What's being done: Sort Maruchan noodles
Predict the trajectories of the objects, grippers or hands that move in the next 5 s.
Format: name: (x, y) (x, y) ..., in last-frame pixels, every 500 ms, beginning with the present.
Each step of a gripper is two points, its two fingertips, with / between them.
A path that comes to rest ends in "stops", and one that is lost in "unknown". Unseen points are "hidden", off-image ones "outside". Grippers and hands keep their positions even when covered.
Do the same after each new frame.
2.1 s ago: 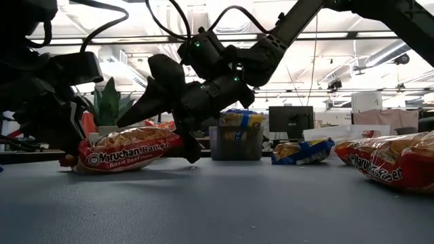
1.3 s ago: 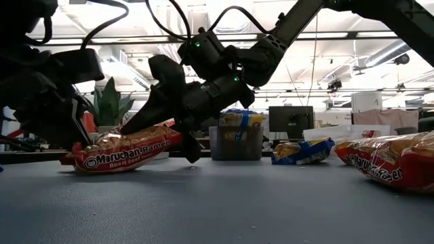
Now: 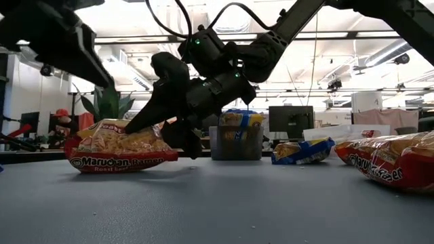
red roast beef ramen packet: (120, 146) (115, 146) (117, 136) (150, 92) (193, 56) (224, 66) (287, 70) (324, 90) (361, 110) (362, 117) (362, 124)
robot's left gripper: (111, 82)/(107, 84) (121, 61)/(122, 63) (121, 62)/(122, 63) (121, 62)/(123, 63) (121, 62)/(124, 62) (122, 61)/(124, 61) (123, 60)/(126, 60) (123, 60)/(126, 60) (122, 62)/(125, 62) (121, 66)/(123, 67) (121, 67)/(123, 68)
robot's right gripper: (129, 129)/(136, 146) (124, 122)/(131, 139) (126, 126)/(128, 130) (156, 64)/(157, 68) (198, 37)/(198, 41) (223, 52)/(223, 55) (294, 61)/(294, 61) (340, 89)/(338, 89) (363, 103)/(359, 103) (366, 109)/(363, 109) (356, 112)/(352, 112)

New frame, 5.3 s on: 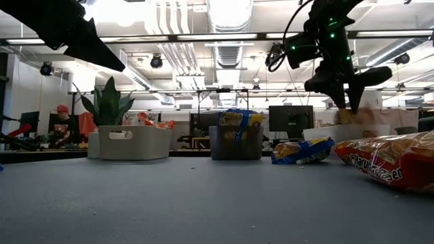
blue soy sauce ramen packet: (302, 152) (302, 152) (302, 152) (302, 152) (294, 152) (281, 152) (265, 152) (249, 153) (239, 153) stops
robot's left gripper: (121, 67)/(123, 68) (122, 66)/(124, 67) (123, 65)/(126, 64) (123, 65)/(126, 64) (124, 64)/(127, 63) (124, 64)/(128, 63) (130, 57)/(134, 54) (134, 52)/(139, 46) (146, 51)/(152, 44) (191, 86)/(197, 82) (209, 118)/(211, 119)
robot's right gripper: (354, 113)/(345, 113) (341, 105)/(330, 104) (303, 95)/(305, 95) (300, 130)/(301, 130) (303, 146)/(303, 146) (273, 150)/(273, 150) (236, 102)/(236, 102) (267, 137)/(267, 137) (270, 128)/(270, 129) (282, 101)/(282, 101) (288, 98)/(289, 99)

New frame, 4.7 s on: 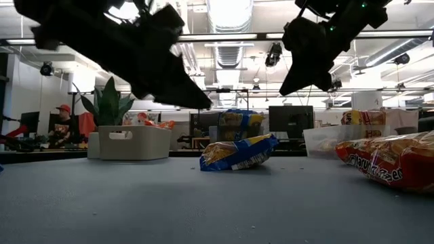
blue soy sauce ramen packet: (239, 153) (239, 153) (239, 153) (238, 153) (238, 153) (238, 153) (235, 153) (235, 153) (235, 152) (229, 144) (223, 138)
robot's left gripper: (204, 105)/(209, 103) (212, 128)/(213, 128) (224, 137)/(224, 137) (228, 126)/(228, 126) (219, 133)/(219, 133) (209, 149)/(209, 149) (205, 163)/(205, 163) (207, 164)/(207, 164) stops
robot's right gripper: (281, 94)/(281, 94) (290, 100)/(293, 105) (287, 108)/(297, 119) (261, 125)/(275, 145) (252, 129)/(269, 152) (243, 138)/(259, 160) (239, 140)/(257, 164) (224, 137)/(240, 162) (228, 145)/(239, 161) (224, 131)/(230, 143) (209, 105)/(214, 122)

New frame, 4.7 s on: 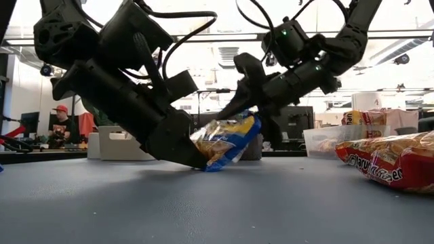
blue soy sauce ramen packet: (226, 140) (220, 137) (226, 136) (231, 137) (234, 138) (233, 138) (233, 138) (230, 139) (228, 151) (225, 153) (222, 151)
robot's left gripper: (207, 162)/(207, 162) (208, 160)/(208, 160) (210, 158)/(210, 158) (227, 137)/(227, 137) (227, 138)/(227, 138) (227, 137)/(227, 137) (219, 126)/(224, 126) (176, 88)/(180, 89) (161, 58)/(163, 55) (194, 99)/(197, 100) (201, 143)/(201, 143)
robot's right gripper: (216, 120)/(222, 133) (211, 112)/(217, 128) (216, 111)/(222, 126) (224, 121)/(230, 131) (225, 123)/(229, 130) (225, 123)/(229, 130) (225, 123)/(229, 130) (228, 109)/(231, 116) (235, 91)/(237, 99) (260, 105)/(266, 117) (266, 116)/(287, 144)

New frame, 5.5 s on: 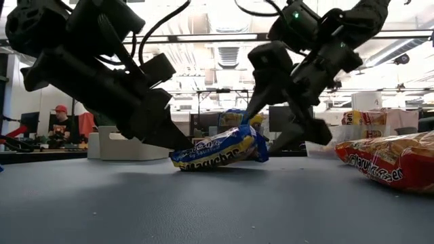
blue soy sauce ramen packet: (220, 149) (219, 151) (219, 146) (221, 133) (226, 118) (231, 103) (239, 123) (239, 129) stops
robot's left gripper: (188, 152)/(188, 152) (193, 150)/(193, 150) (192, 149)/(192, 149) (187, 104)/(187, 104) (159, 58)/(159, 58) (154, 54)/(154, 54) (152, 59)/(152, 59) (152, 64)/(152, 64) stops
robot's right gripper: (246, 121)/(269, 152) (218, 131)/(240, 163) (218, 141)/(230, 159) (215, 102)/(220, 115) (224, 58)/(229, 66) (235, 75)/(236, 75) (242, 118)/(239, 116) (244, 122)/(241, 120) (245, 121)/(242, 117) (245, 113)/(243, 108) (238, 82)/(239, 83)

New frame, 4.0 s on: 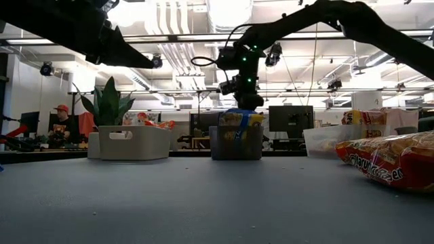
orange ramen packet: (372, 152) (372, 152) (372, 152) (372, 152) (372, 152) (372, 152) (372, 152) (372, 152) (341, 146) (292, 138) (213, 134)
robot's left gripper: (152, 64)/(152, 64) (152, 64)/(152, 64) (152, 64)/(152, 64) (159, 43)/(159, 43) (150, 57)/(150, 57) (169, 68)/(169, 68) (170, 68)/(170, 68) (171, 66)/(171, 66) (170, 65)/(170, 65) (165, 50)/(165, 50) (163, 51)/(163, 51)
robot's right gripper: (245, 121)/(242, 117) (245, 113)/(243, 108) (238, 82)/(239, 83) (225, 39)/(222, 46) (235, 37)/(230, 50) (352, 123)/(352, 127) (340, 134)/(343, 134) (349, 155)/(347, 149) (343, 155)/(343, 154) (255, 121)/(255, 121) (185, 107)/(185, 107)

